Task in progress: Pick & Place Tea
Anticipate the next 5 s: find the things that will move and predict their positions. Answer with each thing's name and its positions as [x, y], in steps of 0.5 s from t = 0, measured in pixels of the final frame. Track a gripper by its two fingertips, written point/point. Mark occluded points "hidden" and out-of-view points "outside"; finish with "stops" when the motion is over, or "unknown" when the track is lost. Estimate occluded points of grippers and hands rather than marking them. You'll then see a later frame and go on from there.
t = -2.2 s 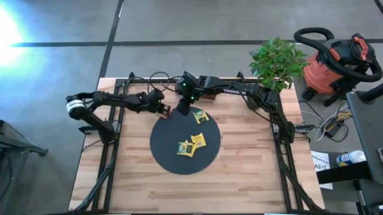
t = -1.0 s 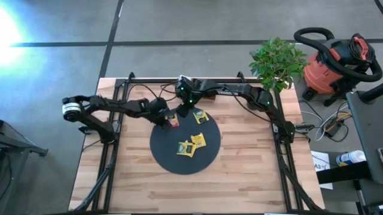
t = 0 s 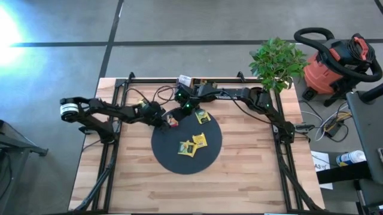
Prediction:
red tea bag: [172, 121] [173, 122] [173, 122] [172, 122] [171, 110] [169, 94] [169, 89] [168, 92] [170, 95] [172, 99] [182, 98]
robot's left gripper: [168, 125]/[170, 127] [169, 127]/[171, 129] [170, 127]/[173, 129] [173, 125]/[175, 127] [169, 118]/[171, 120] [165, 96]/[166, 97] [165, 95]/[165, 96] [167, 92]/[167, 94] [171, 95]/[171, 95] [173, 102]/[173, 102] [183, 99]/[183, 99]
robot's right gripper: [176, 119]/[179, 118] [178, 123]/[181, 122] [176, 123]/[179, 122] [175, 123]/[175, 122] [176, 116]/[177, 116] [172, 97]/[172, 97] [172, 93]/[172, 93] [170, 95]/[170, 95] [173, 97]/[173, 97] [180, 98]/[183, 94] [184, 95]/[186, 90]

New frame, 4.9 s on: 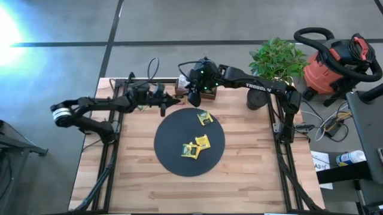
red tea bag: [180, 99] [191, 94] [193, 91] [194, 88] [195, 87] stops
robot's left gripper: [180, 100]/[180, 101] [189, 97]/[189, 97] [189, 94]/[190, 95] [182, 97]/[184, 100] [174, 102]/[176, 105] [164, 102]/[167, 104] [159, 100]/[162, 102] [138, 102]/[143, 104] [158, 106]/[161, 108] [169, 103]/[171, 105] [177, 101]/[180, 104]
robot's right gripper: [183, 95]/[185, 89] [189, 95]/[190, 91] [189, 92]/[189, 92] [192, 85]/[192, 85] [195, 84]/[195, 84] [195, 87]/[195, 87] [196, 89]/[198, 86] [188, 79]/[190, 75] [198, 99]/[200, 95] [210, 121]/[212, 119] [210, 122]/[214, 121]

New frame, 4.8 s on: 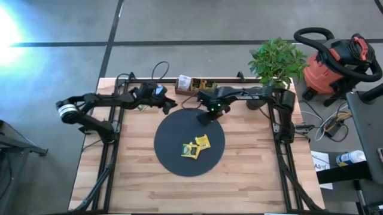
yellow-green tea bag: [205, 118] [205, 118] [205, 118] [204, 118] [203, 117] [202, 115] [202, 113] [202, 113] [202, 113] [201, 109] [199, 109]
round black mat: [190, 142] [190, 142] [190, 142] [189, 142] [188, 141] [193, 142] [201, 143] stops
yellow tea bag: [203, 142] [203, 142] [203, 142] [202, 141] [202, 140] [206, 137] [212, 134] stops
yellow-green tea bag: [190, 151] [190, 151] [190, 151] [190, 150] [190, 149] [197, 148] [207, 148] stops
robot's left gripper: [175, 102]/[177, 105] [185, 101]/[187, 105] [198, 107]/[199, 111] [198, 115]/[199, 118] [198, 115]/[199, 118] [198, 114]/[200, 118] [197, 115]/[199, 119] [197, 115]/[198, 119] [197, 115]/[198, 119] [197, 108]/[198, 112] [197, 96]/[199, 100]
robot's right gripper: [208, 122]/[211, 120] [208, 122]/[212, 122] [211, 123]/[215, 123] [207, 120]/[211, 120] [203, 118]/[207, 118] [205, 116]/[206, 115] [204, 111]/[205, 111] stops

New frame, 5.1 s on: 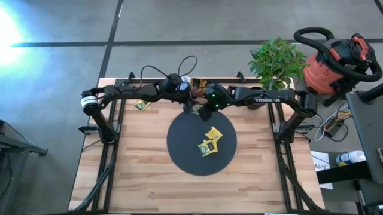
yellow-green tea bag: [199, 109] [204, 105] [235, 97] hidden hidden hidden [235, 97] [234, 98] hidden hidden hidden
potted green plant: [273, 72] [273, 72] [273, 72] [273, 72] [273, 72] [273, 72] [271, 70] [246, 65] [218, 72] [217, 70] [220, 68]
robot's left gripper: [197, 98]/[199, 102] [198, 106]/[200, 110] [195, 109]/[197, 113] [195, 107]/[197, 111] [194, 107]/[196, 111] stops
robot's right gripper: [201, 110]/[201, 110] [198, 105]/[198, 105] [206, 96]/[206, 96] [219, 103]/[219, 103] [228, 107]/[228, 107] [235, 96]/[235, 96] [235, 95]/[235, 95] [233, 99]/[233, 99] stops

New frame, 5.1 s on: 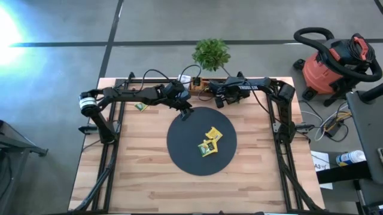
potted green plant: [220, 68] [218, 69] [215, 70] [215, 70] [217, 69] [219, 66] [220, 56] [232, 51] [261, 54] [262, 61] [262, 62]
robot's right gripper: [234, 101]/[234, 101] [232, 97]/[232, 97] [227, 87]/[227, 87] [225, 80]/[228, 78] [223, 77]/[228, 73] [221, 76]/[225, 73] [222, 79]/[223, 78] [230, 55]/[231, 55] [253, 70]/[253, 70] [257, 73]/[257, 73] [253, 76]/[256, 76]

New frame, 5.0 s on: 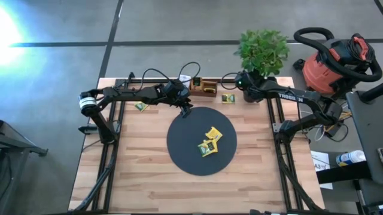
yellow-green tea bag: [228, 99] [228, 99] [228, 99] [228, 99] [228, 99] [228, 99] [228, 99] [225, 102] [217, 109] [210, 114] [208, 115]
round black mat: [202, 141] [202, 141] [202, 141] [202, 141] [202, 141] [202, 141] [202, 141] [200, 143] [197, 149] [194, 154] [194, 155]
yellow tea bag: [214, 134] [214, 134] [214, 134] [214, 134] [214, 134] [214, 134] [214, 134] [213, 136] [210, 140] [206, 145] [205, 146]
yellow-green tea bag: [208, 148] [208, 148] [208, 148] [208, 148] [208, 148] [208, 148] [208, 148] [207, 150] [204, 154] [202, 160] [202, 161]
potted green plant: [262, 62] [265, 66] [266, 68] stops
robot's left gripper: [191, 101]/[193, 106] [191, 101]/[193, 106] [191, 101]/[193, 106] [191, 101]/[193, 106] [186, 106]/[188, 110] [179, 109]/[182, 113] [179, 109]/[182, 113] [180, 109]/[183, 113] [180, 111]/[182, 115] [184, 110]/[186, 114] [190, 114]/[193, 118]
robot's right gripper: [253, 76]/[256, 76] [244, 85]/[253, 84] [246, 96]/[256, 94] [234, 116]/[241, 112] [218, 121]/[223, 118] [221, 103]/[221, 103] [224, 101]/[224, 101] [221, 107]/[221, 107] [210, 117]/[210, 117] [201, 113]/[201, 113] [210, 116]/[210, 116]

